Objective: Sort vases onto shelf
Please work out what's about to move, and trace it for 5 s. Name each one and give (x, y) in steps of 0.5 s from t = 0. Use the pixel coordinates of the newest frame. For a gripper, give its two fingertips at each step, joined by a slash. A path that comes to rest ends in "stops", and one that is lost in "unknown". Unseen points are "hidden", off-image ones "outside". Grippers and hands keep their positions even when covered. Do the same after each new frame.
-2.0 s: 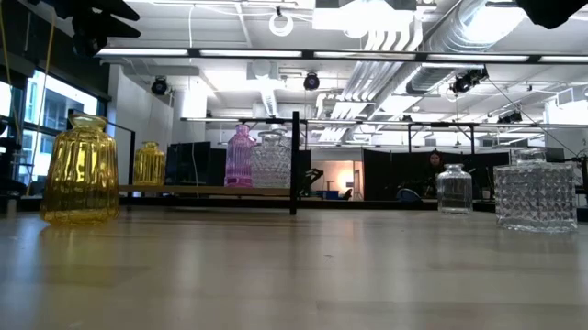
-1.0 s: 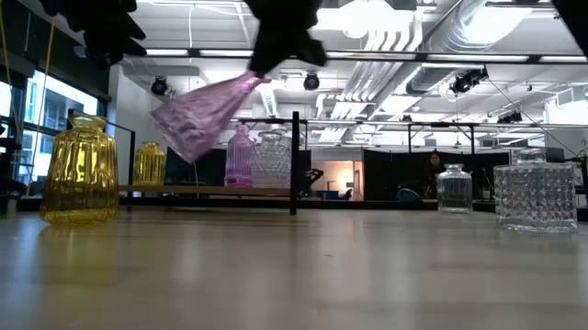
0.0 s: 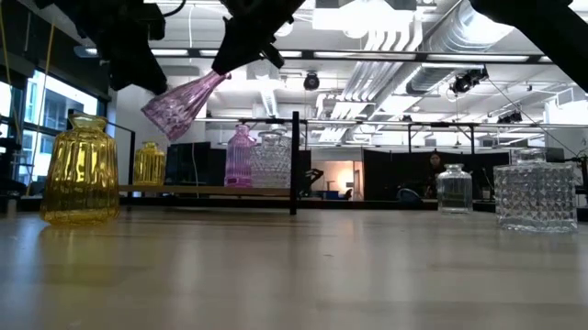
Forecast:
pink conical glass vase: (182, 105) (201, 117) (203, 143) (206, 166) (213, 174) (213, 174) (213, 174) (212, 174) (211, 174) (206, 173) (202, 171)
robot's left gripper: (164, 94)/(165, 85) (186, 110)/(189, 104) (202, 123)/(206, 118) (201, 128)/(205, 123) (201, 128)/(205, 123) (184, 113)/(185, 107) (169, 108)/(170, 101) (162, 80)/(163, 71) (151, 72)/(152, 62) stops
robot's right gripper: (214, 67)/(214, 67) (217, 69)/(217, 69) (214, 74)/(214, 74) (209, 109)/(209, 109) (213, 101)/(213, 101) (208, 98)/(212, 102) (210, 107)/(216, 112) (204, 123)/(211, 127) (208, 133)/(211, 134) (205, 128)/(205, 128) (212, 117)/(212, 117)

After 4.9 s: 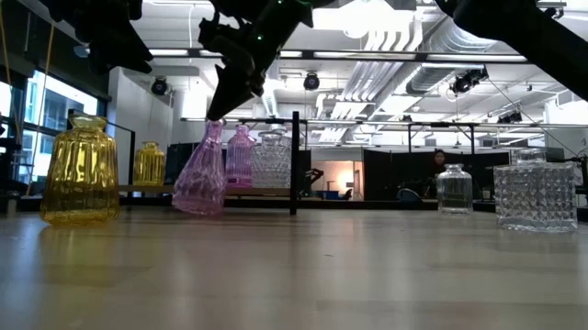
pink conical glass vase: (202, 172) (207, 160) (220, 150) (227, 147) (228, 148) (229, 150) stops
robot's left gripper: (151, 72)/(152, 62) (151, 72)/(152, 62) (152, 72)/(153, 63) (152, 72)/(153, 63) (152, 72)/(153, 63) (152, 72)/(153, 62) (148, 82)/(148, 73) (186, 115)/(187, 110) (194, 150)/(198, 146) (184, 146)/(189, 139) (192, 156)/(197, 149)
robot's right gripper: (211, 118)/(211, 118) (213, 112)/(213, 112) (227, 97)/(227, 97) (234, 100)/(234, 100) (235, 101)/(235, 101) (231, 107)/(231, 107) stops

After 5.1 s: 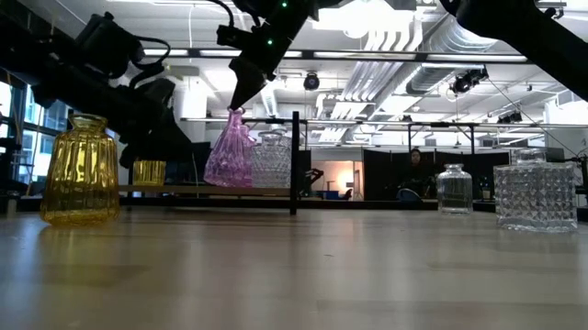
robot's left gripper: (192, 161)/(198, 154) (202, 171)/(208, 164) (220, 168)/(225, 161) (216, 173)/(222, 167) (215, 173)/(221, 167) (215, 173)/(221, 167) (215, 173)/(221, 167) (213, 175)/(220, 169) (204, 129)/(209, 121) (154, 19)/(152, 5) (80, 16)/outside
robot's right gripper: (233, 108)/(233, 108) (232, 108)/(232, 108) (232, 107)/(232, 107) (230, 107)/(230, 107) (227, 106)/(227, 106) (227, 106)/(227, 105) (229, 105)/(231, 103) (213, 60)/(216, 59) outside/(223, 1) outside outside

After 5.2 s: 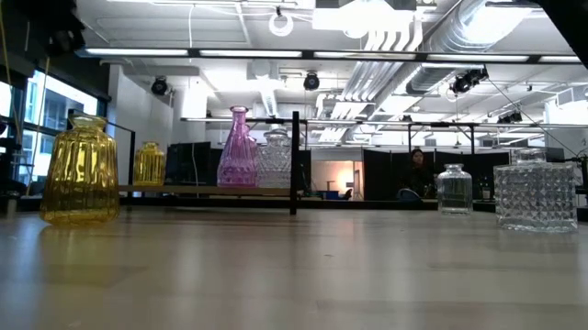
yellow tapered glass vase: (82, 171) (82, 171) (82, 171) (82, 171) (85, 169) (68, 159) (107, 136) (125, 137) (132, 148) (133, 152) (135, 153)
robot's left gripper: (83, 30)/(75, 11) (105, 99)/(94, 89) (111, 121)/(96, 114) (109, 136)/(93, 128) (96, 135)/(94, 134) (74, 125)/(72, 125) (120, 94)/(119, 94) (126, 114)/(126, 113) (131, 124)/(131, 124) (133, 129)/(133, 129) (134, 130)/(134, 130)
robot's right gripper: outside outside/(222, 3) outside/(222, 3) outside/(222, 3) outside outside outside stops

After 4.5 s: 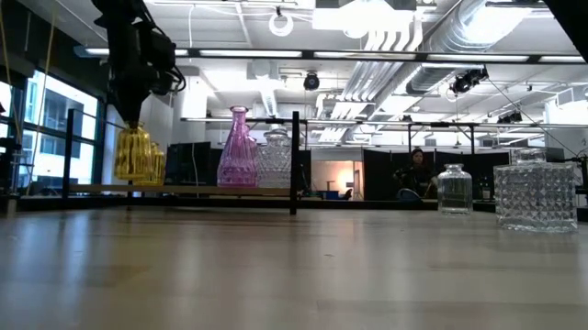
robot's left gripper: (133, 129)/(133, 129) (134, 130)/(134, 130) (137, 130)/(137, 130) (133, 132)/(134, 131) (132, 133)/(134, 132) (133, 129)/(134, 128) (149, 71)/(151, 70) outside (90, 25)/(91, 20) (112, 65)/(112, 65) (136, 104)/(136, 104)

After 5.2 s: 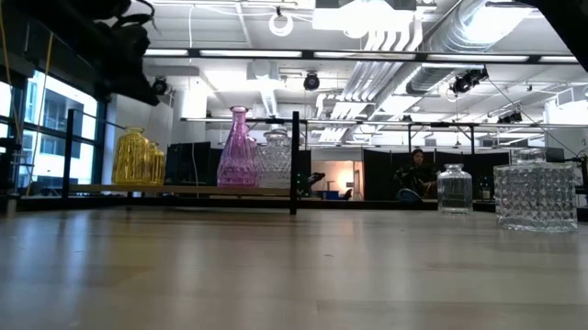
robot's left gripper: (157, 105)/(157, 105) (159, 118)/(159, 118) (141, 137)/(141, 137) (135, 146)/(135, 146) (134, 144)/(134, 144) (133, 144)/(133, 144) (133, 145)/(133, 145) (133, 148)/(133, 148) (130, 145)/(130, 145) (140, 142)/(140, 142) (139, 143)/(139, 143)
robot's right gripper: outside outside outside outside outside outside outside (214, 44)/(221, 47) (210, 42)/(217, 45) stops

